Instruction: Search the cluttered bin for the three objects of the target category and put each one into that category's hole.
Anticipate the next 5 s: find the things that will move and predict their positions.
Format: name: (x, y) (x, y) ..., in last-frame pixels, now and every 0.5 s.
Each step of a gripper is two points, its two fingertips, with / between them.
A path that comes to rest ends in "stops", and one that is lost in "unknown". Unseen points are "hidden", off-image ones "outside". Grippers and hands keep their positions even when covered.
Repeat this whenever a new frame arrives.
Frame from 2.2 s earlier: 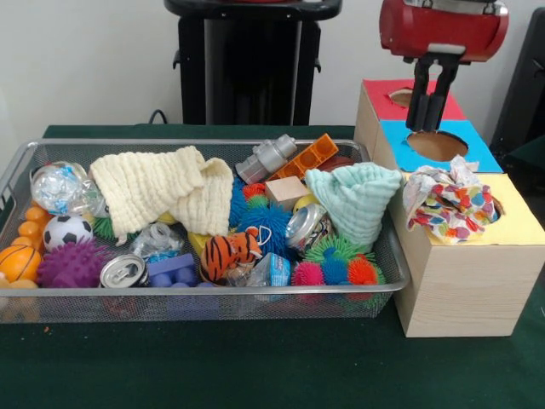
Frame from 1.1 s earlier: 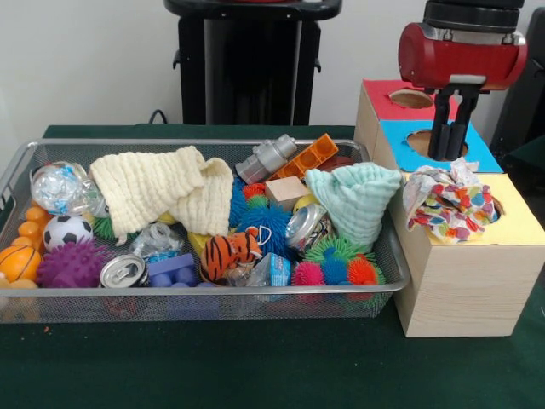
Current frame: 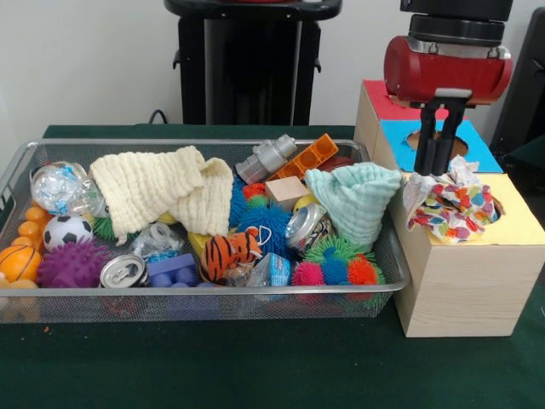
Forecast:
colorful polka-dot cloth: (449, 202) (449, 202) (449, 202) (450, 203) (451, 203) (451, 202) (457, 199) (464, 196) (472, 194) (474, 195) (475, 198)
gripper: (428, 172)/(428, 172) (420, 185)/(420, 185) (415, 188)/(415, 188) (416, 194)/(416, 194) (413, 194)/(413, 194) (414, 193)/(414, 193) (424, 192)/(424, 192) (451, 188)/(451, 188) (467, 190)/(467, 190) (467, 195)/(467, 195) (458, 216)/(458, 216)

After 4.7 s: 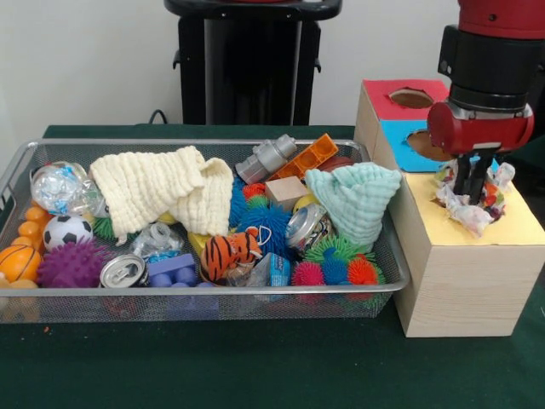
colorful polka-dot cloth: (474, 197) (475, 199) (476, 200) (477, 208) (477, 212) (478, 204) (479, 191) stops
gripper: (464, 202)/(464, 202) (455, 220)/(455, 220) (456, 230)/(456, 230) (453, 254)/(453, 254) (455, 266)/(455, 266) (458, 249)/(458, 249) (477, 166)/(477, 166) (483, 131)/(483, 131) (482, 135)/(482, 135) (462, 158)/(462, 158) (459, 169)/(459, 169)

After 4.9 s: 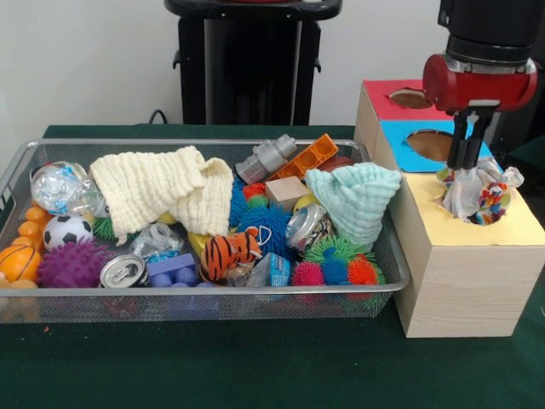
colorful polka-dot cloth: (479, 189) (481, 190) (481, 192) (481, 195) (479, 198) (476, 203) (474, 210) (474, 218) (473, 211) (472, 204) (471, 203)
gripper: (457, 168)/(457, 168) (476, 169)/(476, 169) (494, 170)/(494, 170) (488, 187)/(488, 187) (476, 216)/(476, 216) (461, 232)/(461, 232) (449, 254)/(449, 254) (456, 273)/(456, 273) (456, 262)/(456, 262) (468, 174)/(468, 174) (481, 112)/(481, 112)

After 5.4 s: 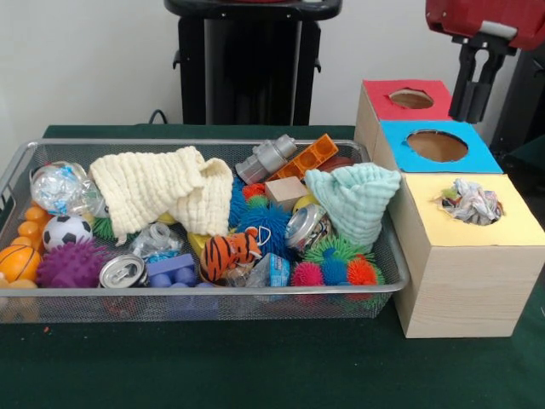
gripper: (462, 118)/(462, 118) (446, 153)/(446, 153) (439, 167)/(439, 167) (448, 168)/(448, 168) (457, 168)/(457, 168) (470, 160)/(470, 160) (479, 156)/(479, 156) (482, 160)/(482, 160) (475, 173)/(475, 173) (463, 187)/(463, 187) (458, 195)/(458, 195)

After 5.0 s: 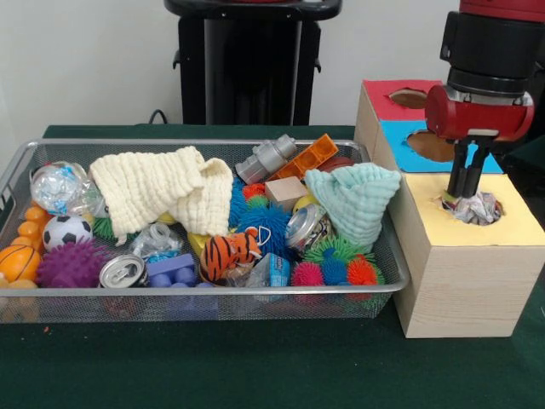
colorful polka-dot cloth: (472, 206) (472, 207) (472, 208) (471, 211) (470, 216) stops
gripper: (458, 195)/(458, 195) (479, 196)/(479, 196) (490, 198)/(490, 198) (484, 206)/(484, 206) (470, 219)/(470, 219) (451, 237)/(451, 237) (445, 250)/(445, 250) (447, 247)/(447, 247) (467, 195)/(467, 195) (485, 129)/(485, 129) (497, 87)/(497, 87)

